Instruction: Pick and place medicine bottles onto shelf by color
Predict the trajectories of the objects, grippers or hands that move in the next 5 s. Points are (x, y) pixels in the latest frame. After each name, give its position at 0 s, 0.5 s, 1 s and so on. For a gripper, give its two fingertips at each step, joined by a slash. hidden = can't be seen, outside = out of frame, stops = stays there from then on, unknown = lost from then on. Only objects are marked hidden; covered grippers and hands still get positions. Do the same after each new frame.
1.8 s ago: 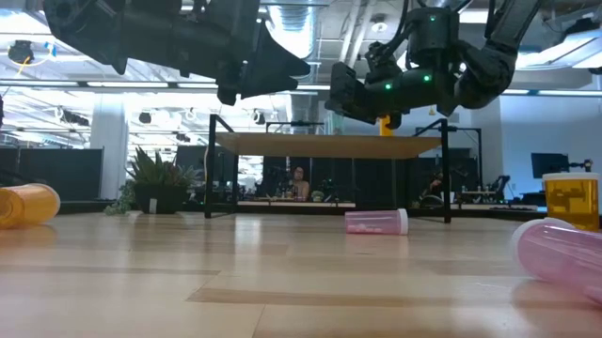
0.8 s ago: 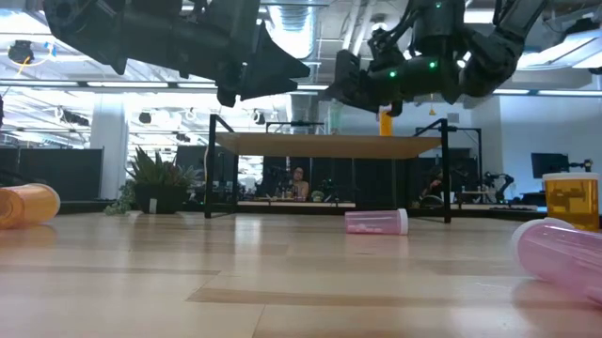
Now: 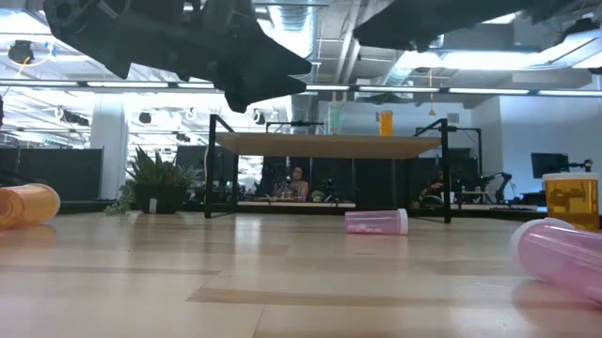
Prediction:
robot's left gripper: (307, 86)/(310, 69) (305, 88)/(304, 68) (331, 140)/(333, 125) (330, 154)/(331, 144) (330, 155)/(331, 144) (327, 158)/(329, 148) (323, 165)/(325, 156) (327, 160)/(327, 154) (360, 139)/(363, 133) (374, 213)/(375, 220) (361, 230)/(360, 235)
robot's right gripper: (351, 34)/(358, 42) (453, 84)/(430, 102) (441, 204)/(424, 202) (407, 214)/(401, 211) (399, 235)/(395, 230) (392, 248)/(389, 243) (401, 251)/(397, 246) (410, 252)/(403, 247) (452, 197)/(441, 200) (450, 170)/(441, 174) (441, 167)/(436, 170)

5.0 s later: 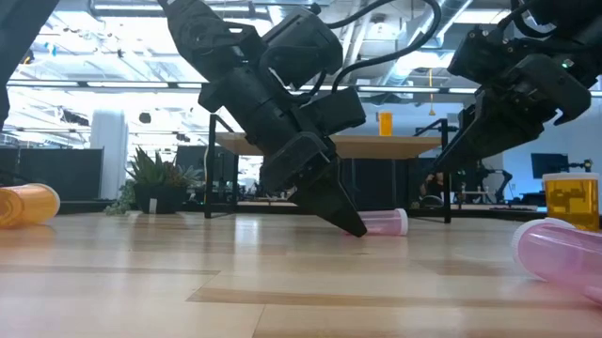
robot's left gripper: (361, 230)/(360, 235) (372, 177)/(374, 177) (338, 52)/(339, 43) outside outside outside outside outside outside outside outside
robot's right gripper: (441, 167)/(436, 170) (439, 158)/(433, 163) (404, 69)/(403, 81) outside outside outside outside outside outside outside outside

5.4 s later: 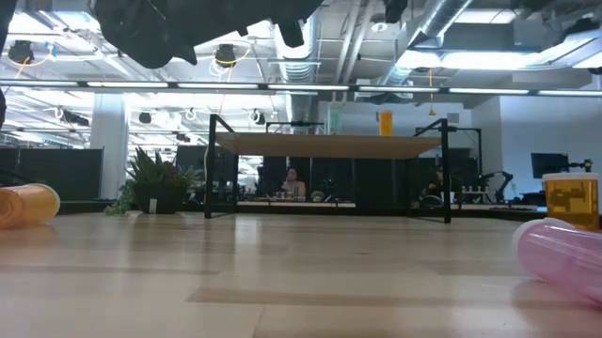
small pink medicine bottle: hidden hidden (340, 1) (349, 23) (369, 39) (382, 42) (375, 40) (361, 36) (353, 33) stops
robot's left gripper: outside outside outside (320, 24)/(326, 5) (309, 17)/outside (332, 13)/outside (344, 26)/(362, 7) (331, 42)/(350, 30) (336, 45)/(354, 34) (335, 47)/(355, 35) (336, 36)/(358, 24)
robot's right gripper: outside outside outside (339, 9)/(341, 18) (359, 44)/(365, 44) (370, 48)/(376, 43) (362, 62)/(367, 51) (350, 66)/(355, 54) (345, 60)/(350, 48) stops

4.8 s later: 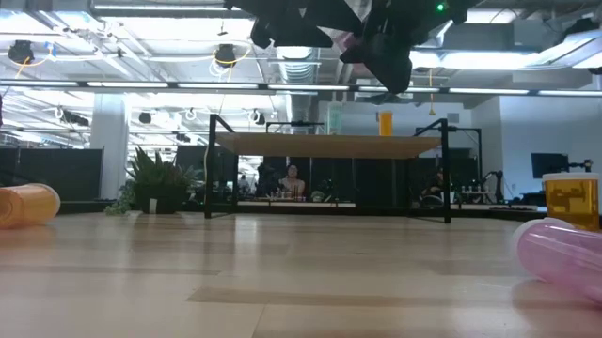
small pink medicine bottle: (352, 33) (352, 33) (351, 33) (350, 34) (338, 38) (312, 45) (286, 52) (284, 72) (298, 100) (290, 114) (292, 118)
robot's left gripper: (334, 41)/(359, 28) (337, 39)/(355, 29) (339, 38)/(351, 32) (341, 37)/(348, 34) (338, 39)/(345, 36) (307, 36)/(314, 32) (279, 44)/(283, 41) (279, 68)/(283, 64) (298, 97)/(302, 94) (285, 110)/(289, 107) (291, 118)/(295, 115)
robot's right gripper: (343, 61)/(348, 49) (343, 61)/(348, 49) (343, 61)/(348, 49) (343, 61)/(348, 49) (343, 68)/(351, 50) (353, 71)/(363, 49) (360, 51)/(373, 34) (396, 38)/(408, 37) outside/(383, 0) outside outside/(404, 5)

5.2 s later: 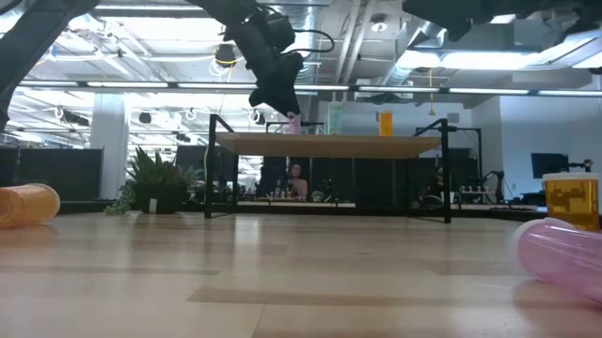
small pink medicine bottle: (293, 119) (297, 122) (300, 125) (301, 127) stops
robot's left gripper: (291, 118)/(295, 115) (294, 126)/(298, 122) (293, 128)/(299, 124) (282, 111)/(287, 106) (288, 34)/(291, 29) outside outside outside (307, 6)/outside stops
robot's right gripper: outside/(403, 7) outside/(403, 8) outside/(403, 8) outside/(404, 11) outside/(426, 5) outside outside/(463, 13) outside/(579, 66) outside outside outside

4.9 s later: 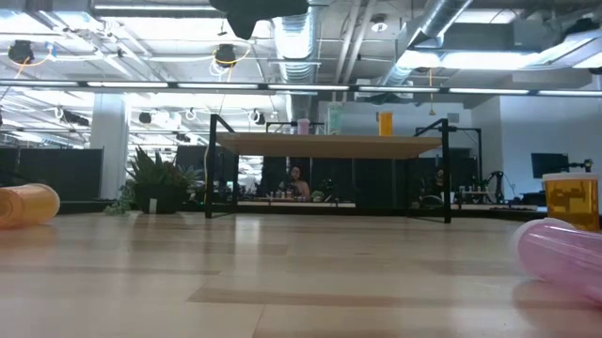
large pink medicine bottle: hidden hidden hidden hidden hidden hidden (398, 51) (391, 48) (385, 46) stops
robot's left gripper: (307, 7)/outside (307, 7)/outside (307, 8)/outside (306, 9)/outside (295, 43)/(295, 35) (320, 57)/(324, 44) (355, 62)/(364, 44) (369, 69)/(378, 49) (367, 70)/(375, 56) (369, 67)/(373, 60) (370, 65)/(373, 59)
robot's right gripper: outside outside outside outside outside (448, 24)/(443, 46) (415, 33)/(412, 52) (402, 19)/(399, 40) (401, 18)/(398, 38) (400, 18)/(397, 39) (413, 2)/(407, 40)

